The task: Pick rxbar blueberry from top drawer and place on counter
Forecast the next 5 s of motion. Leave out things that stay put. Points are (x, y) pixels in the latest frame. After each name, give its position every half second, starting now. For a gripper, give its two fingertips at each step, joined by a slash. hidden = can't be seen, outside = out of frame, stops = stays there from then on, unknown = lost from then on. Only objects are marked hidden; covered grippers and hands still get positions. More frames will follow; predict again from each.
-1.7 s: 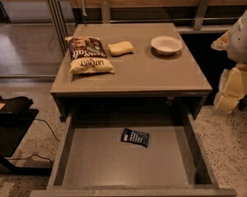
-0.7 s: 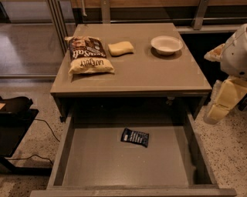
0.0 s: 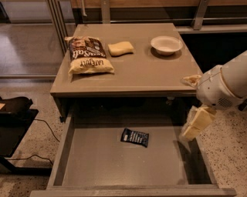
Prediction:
robot gripper with yellow fingers: (184, 139)/(181, 80) (177, 142)/(176, 88) (168, 147)/(169, 95) (160, 152)/(162, 102) (151, 154)/(156, 108) (143, 157)/(150, 113) (139, 157)/(147, 115) (137, 157)/(145, 117) (136, 159)/(144, 118) (135, 152)/(140, 125) (134, 146)/(138, 129)

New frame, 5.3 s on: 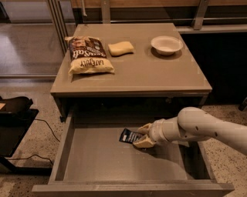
dark blue RXBAR snack bar: (134, 139) (134, 139) (135, 132) (137, 122) (139, 111) (148, 89) (150, 82) (143, 83) (139, 77) (143, 74) (146, 72)
robot gripper with yellow fingers: (134, 144)/(138, 130) (134, 144)/(138, 131) (136, 138)/(139, 124) (138, 127)/(140, 113) (140, 116)/(142, 102) (148, 95)/(152, 81) (151, 88)/(155, 75) (143, 89)/(148, 76) (140, 82)/(145, 70) (143, 78)/(149, 67) (146, 75)/(151, 65)

